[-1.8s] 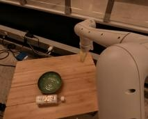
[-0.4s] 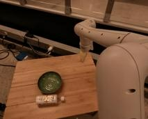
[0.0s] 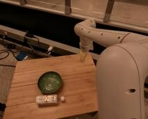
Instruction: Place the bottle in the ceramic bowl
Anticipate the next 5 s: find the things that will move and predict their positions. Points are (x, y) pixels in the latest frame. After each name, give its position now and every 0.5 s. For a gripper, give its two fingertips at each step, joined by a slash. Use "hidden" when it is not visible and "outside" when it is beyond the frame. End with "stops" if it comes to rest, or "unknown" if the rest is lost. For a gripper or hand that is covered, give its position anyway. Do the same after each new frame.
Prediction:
robot's right gripper: (82, 62)/(89, 51) (82, 62)/(89, 51) (80, 63)/(80, 48) (75, 65)/(74, 50) (76, 67)/(75, 53) (75, 80)/(75, 64) (72, 92)/(70, 75) (72, 91)/(70, 75) (66, 95)/(64, 79) (64, 103)/(62, 87) (63, 103)/(62, 87)

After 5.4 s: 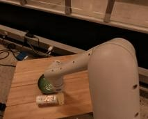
clear plastic bottle with white label: (50, 99) (50, 99) (50, 99) (50, 99) (50, 99) (50, 99) (50, 102) (54, 100) (53, 90) (52, 83) (52, 78)
robot's right gripper: (61, 104)/(60, 89) (64, 106)/(62, 91) (63, 110)/(62, 95) (59, 112)/(58, 96) (57, 112)/(55, 96) (55, 110)/(54, 96) (54, 105)/(53, 101) (59, 100)/(58, 99) (61, 90)/(61, 89) (54, 83)/(54, 82) (56, 78)/(56, 77)

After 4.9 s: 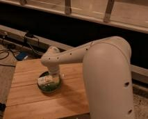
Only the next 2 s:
robot's right gripper: (55, 80)/(55, 79) (56, 77)/(56, 76) (56, 77)/(56, 76) (56, 77)/(56, 76) (57, 81)/(55, 73)

